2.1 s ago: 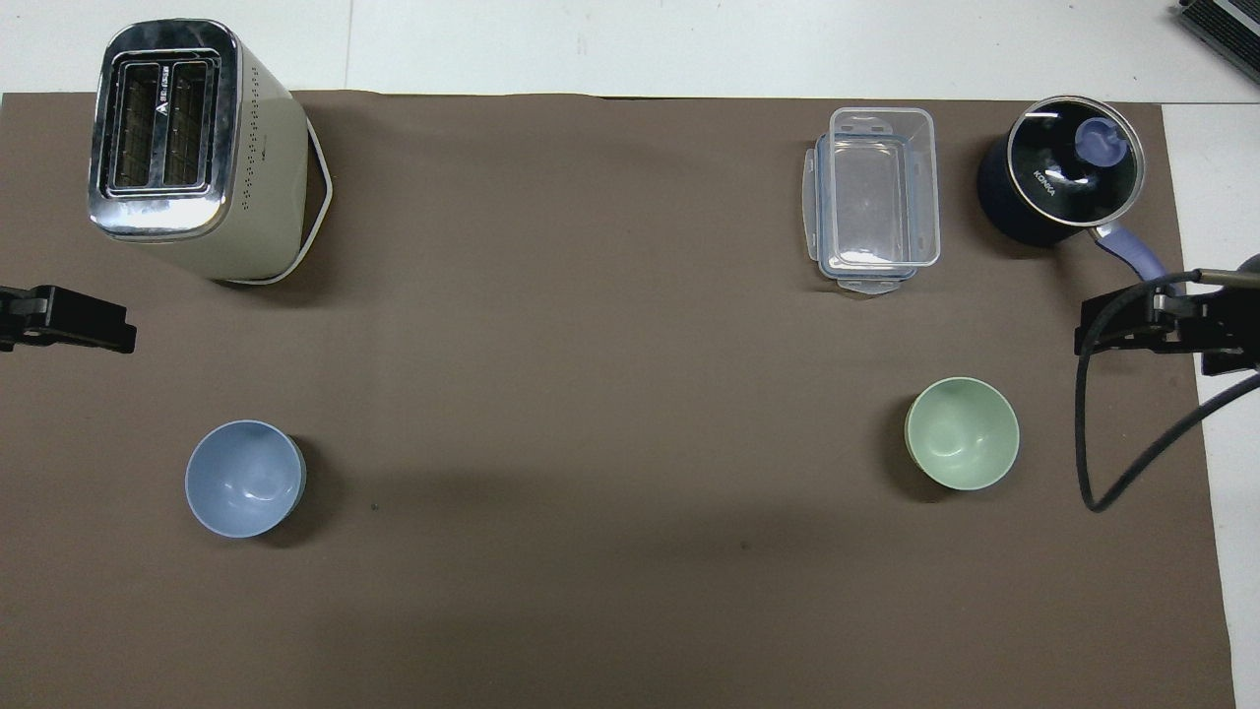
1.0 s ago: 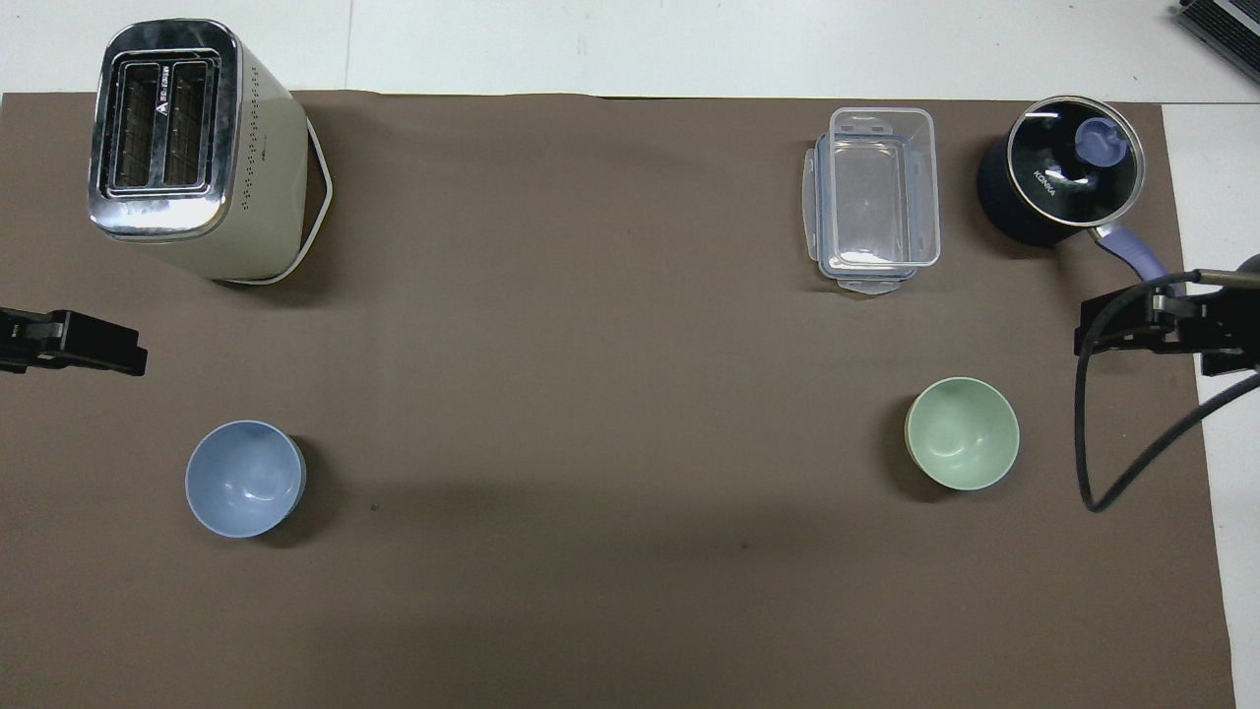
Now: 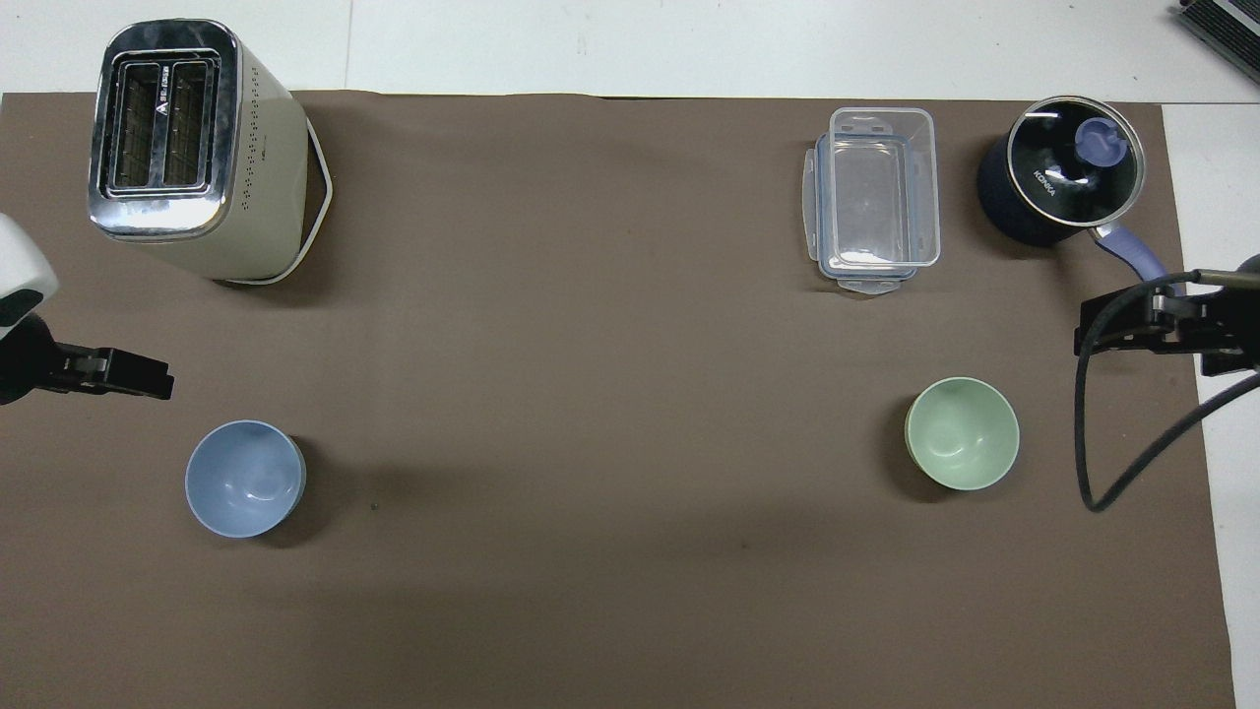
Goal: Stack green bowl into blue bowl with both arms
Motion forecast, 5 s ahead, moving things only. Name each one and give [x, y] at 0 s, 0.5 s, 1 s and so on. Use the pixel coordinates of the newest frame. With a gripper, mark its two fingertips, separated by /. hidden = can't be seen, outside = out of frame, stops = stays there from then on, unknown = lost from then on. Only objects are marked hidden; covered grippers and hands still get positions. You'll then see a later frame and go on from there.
blue bowl: [244, 479] [244, 479] [244, 479] [249, 467] [261, 432] [422, 420] [532, 451] [596, 481] [606, 488] stops
robot's left gripper: [161, 407]/[77, 396] [203, 435]/[131, 417] [224, 470]/[174, 458] [197, 454]/[194, 453] [203, 409]/[200, 409] [369, 414]/[366, 414] [492, 456]/[489, 456] [561, 480]/[539, 482] [506, 408]/[434, 420] [335, 355]/[254, 355] [195, 338]/[104, 334]
robot's right gripper: [1212, 346]/[1088, 330] [1212, 346]/[1088, 330] [1212, 346]/[1088, 330] [1212, 346]/[1088, 330] [1212, 346]/[1088, 330] [1212, 346]/[1088, 330] [1212, 346]/[1087, 330] [1212, 346]/[1087, 330] [1217, 346]/[1093, 329] [1211, 316]/[1095, 305] [1154, 350]/[1060, 343]

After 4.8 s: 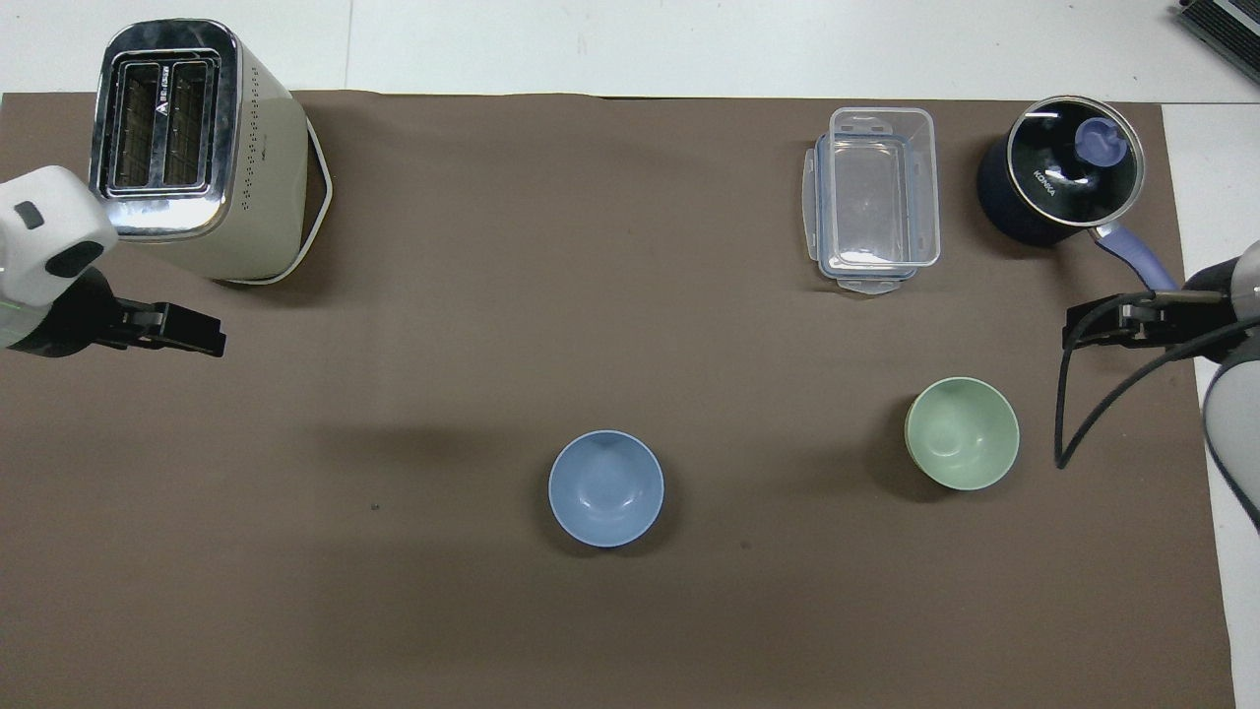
green bowl: [963, 433] [963, 433] [963, 433] [963, 433] [960, 439] [890, 456] [720, 466] [625, 487] [611, 490] stops
robot's left gripper: [221, 345]/[132, 341] [156, 339]/[54, 332] [135, 341]/[25, 337] [133, 341]/[23, 338] [132, 341]/[22, 338] [132, 341]/[22, 338] [132, 341]/[22, 338] [132, 341]/[22, 338] [132, 341]/[22, 338] [132, 341]/[22, 338] [115, 340]/[1, 338]
robot's right gripper: [1181, 333]/[1079, 325] [1096, 396]/[1016, 390] [1053, 414]/[981, 409] [1066, 428]/[1001, 427] [1018, 449]/[1010, 449] [958, 450]/[954, 451] [776, 471]/[772, 470] [686, 500]/[682, 499] [672, 504]/[668, 503] [661, 507]/[657, 506] [684, 503]/[639, 490]

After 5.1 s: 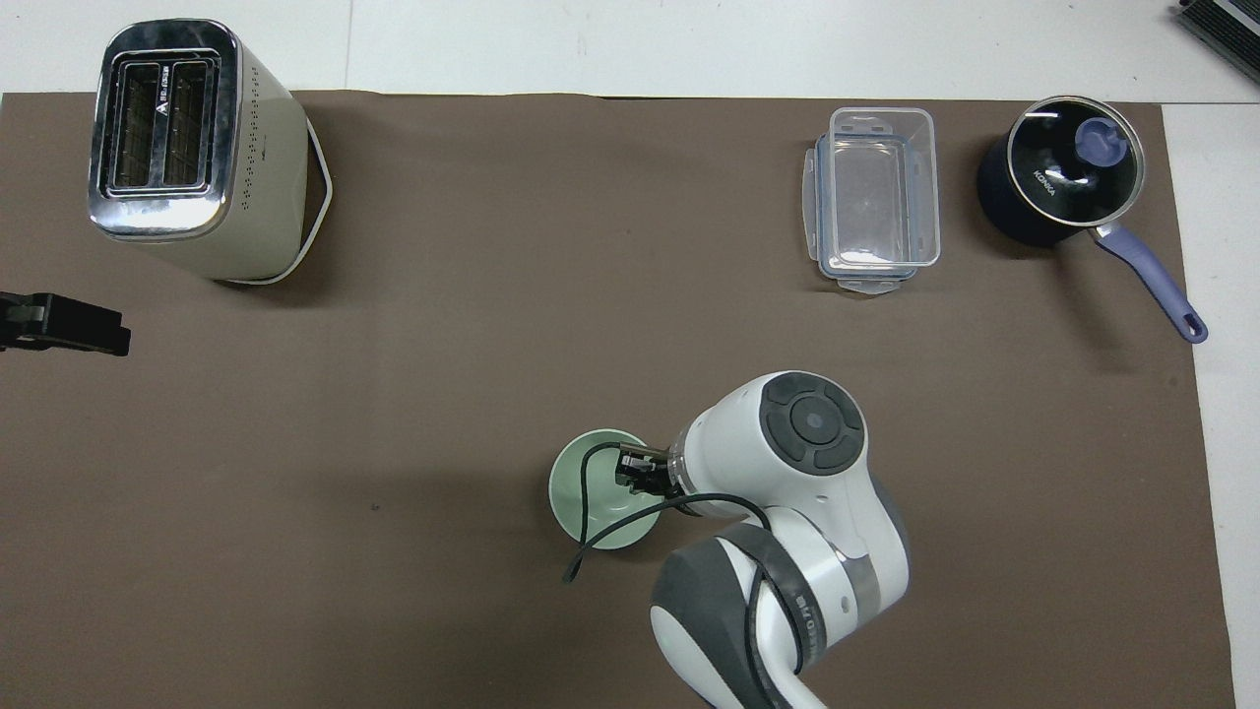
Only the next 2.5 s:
robot's right gripper: [689, 499]/[643, 485] [832, 445]/[749, 424] [1064, 350]/[960, 340] [1130, 306]/[1011, 298] [1128, 311]/[1010, 306] [1122, 329]/[1005, 324]

